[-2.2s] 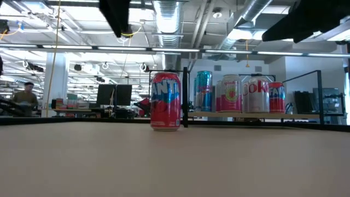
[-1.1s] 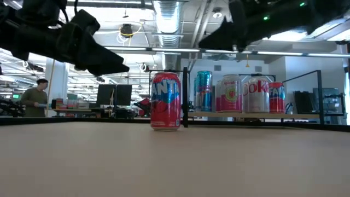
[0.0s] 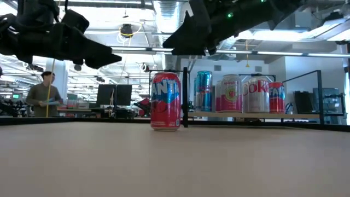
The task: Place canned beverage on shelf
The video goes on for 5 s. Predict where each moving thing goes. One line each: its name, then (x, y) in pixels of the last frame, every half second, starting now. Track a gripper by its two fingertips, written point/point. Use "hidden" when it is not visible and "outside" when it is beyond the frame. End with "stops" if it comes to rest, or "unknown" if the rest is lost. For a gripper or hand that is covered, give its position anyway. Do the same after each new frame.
orange Fanta can: (166, 101) (166, 101) (166, 101) (166, 101) (166, 101) (166, 101) (167, 101) (184, 108) (205, 116) stops
robot's left gripper: (121, 57)/(112, 48) (121, 59)/(111, 48) (121, 60)/(110, 49) (121, 61)/(110, 50) (120, 62)/(109, 51) (120, 62)/(109, 51) (120, 62)/(109, 51) (120, 63)/(109, 53) (120, 63)/(109, 51) (128, 76)/(120, 61) (152, 98)/(151, 96)
robot's right gripper: (165, 48)/(173, 54) (163, 44)/(172, 51) (163, 45)/(175, 55) (157, 56)/(173, 66) (156, 62)/(175, 68) (154, 70)/(173, 76) (156, 73)/(172, 78) (186, 53)/(190, 55) (214, 59)/(215, 60) (233, 101)/(234, 101) (236, 112)/(236, 112)

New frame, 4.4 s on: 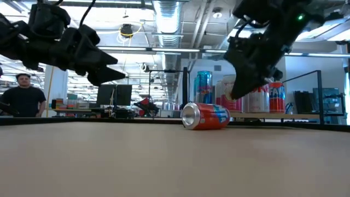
orange Fanta can: (206, 116) (206, 116) (206, 116) (201, 113) (197, 111) (194, 106) (199, 108) (208, 116) (221, 116) (234, 116) (238, 116)
robot's left gripper: (124, 75)/(117, 61) (148, 94)/(146, 90) (177, 114)/(177, 114) (186, 116)/(186, 116) (185, 121)/(185, 121) (182, 126)/(182, 126) (176, 124)/(176, 124) (153, 123)/(153, 123) (145, 102)/(145, 102) (144, 98)/(144, 98) (144, 97)/(144, 97)
robot's right gripper: (231, 96)/(234, 97) (235, 111)/(236, 111) (233, 110)/(233, 110) (230, 112)/(230, 112) (219, 108)/(219, 108) (203, 86)/(203, 86) (195, 72)/(195, 72) (209, 80)/(209, 80) (220, 50)/(213, 49) (248, 69)/(229, 68) (262, 96)/(237, 95)

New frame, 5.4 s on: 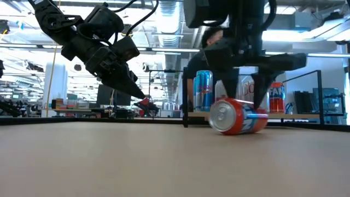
orange Fanta can: (238, 117) (218, 116) (206, 116) (206, 116) (213, 116) (226, 98) (240, 76) (244, 65) (230, 78) (201, 91) (193, 95)
robot's left gripper: (144, 96)/(144, 96) (144, 97)/(144, 97) (143, 97)/(143, 97) (143, 97)/(143, 97) (143, 97)/(143, 97) (142, 99)/(142, 99) (141, 97)/(141, 97) (144, 93)/(144, 93) (150, 78)/(150, 78) (161, 94)/(161, 94) (160, 96)/(160, 96)
robot's right gripper: (259, 111)/(236, 106) (237, 117)/(217, 111) (220, 116)/(206, 107) (221, 117)/(207, 109) (220, 120)/(202, 115) (217, 126)/(200, 121) (221, 81)/(206, 87) (232, 33)/(222, 52) (223, 48)/(217, 64) (193, 68)/(193, 79) (186, 75)/(187, 85)

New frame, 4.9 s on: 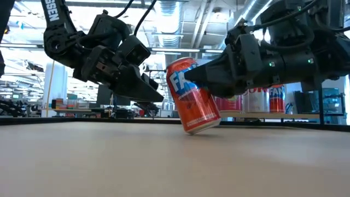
orange Fanta can: (193, 96) (192, 94) (191, 94) (196, 95) (201, 97) (201, 97) (201, 97) (203, 98) (222, 85) (275, 66) (290, 70)
robot's left gripper: (161, 97)/(161, 97) (163, 82)/(163, 82) (164, 82)/(164, 82) (167, 84)/(167, 84) (166, 85)/(166, 85) (162, 95)/(162, 95) (162, 96)/(162, 96) (161, 98)/(161, 98) stops
robot's right gripper: (186, 75)/(187, 85) (186, 73)/(187, 84) (185, 71)/(187, 83) (186, 65)/(188, 80) (204, 51)/(205, 69) (193, 41)/(206, 57) (184, 58)/(204, 68) (189, 68)/(209, 77) (201, 66)/(215, 73) (257, 44)/(261, 48) (280, 51)/(282, 52)

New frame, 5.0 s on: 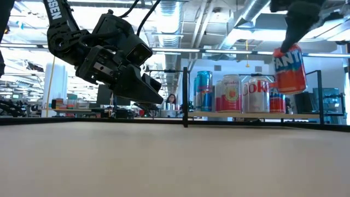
orange Fanta can: (290, 70) (290, 82) (290, 89) (289, 94) stops
robot's left gripper: (161, 98)/(161, 98) (161, 98)/(161, 98) (160, 99)/(160, 99) (160, 99)/(160, 99) (160, 99)/(160, 99) (160, 99)/(160, 99) (160, 99)/(160, 99) (159, 99)/(159, 99) (159, 100)/(159, 100) (159, 100)/(159, 100) (159, 64)/(159, 64)
robot's right gripper: (280, 51)/(282, 52) (281, 66)/(285, 65) (280, 76)/(286, 76) (281, 80)/(287, 80) (280, 80)/(287, 79) (273, 64)/(281, 65) (292, 66)/(293, 67) (290, 78)/(290, 78) (294, 80)/(294, 80) (294, 80)/(294, 80) (263, 54)/(263, 54)

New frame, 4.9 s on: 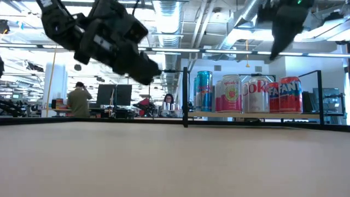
robot's left gripper: (160, 73)/(160, 73) (139, 27)/(139, 27) (115, 37)/(115, 37) (102, 59)/(102, 59) (96, 64)/(96, 64) stops
robot's right gripper: (274, 63)/(274, 63) (259, 24)/(258, 24) (263, 58)/(263, 58) (263, 58)/(263, 58) (263, 44)/(263, 44) (263, 46)/(262, 47) (262, 52)/(262, 53) (265, 70)/(264, 70) (268, 82)/(268, 82) stops

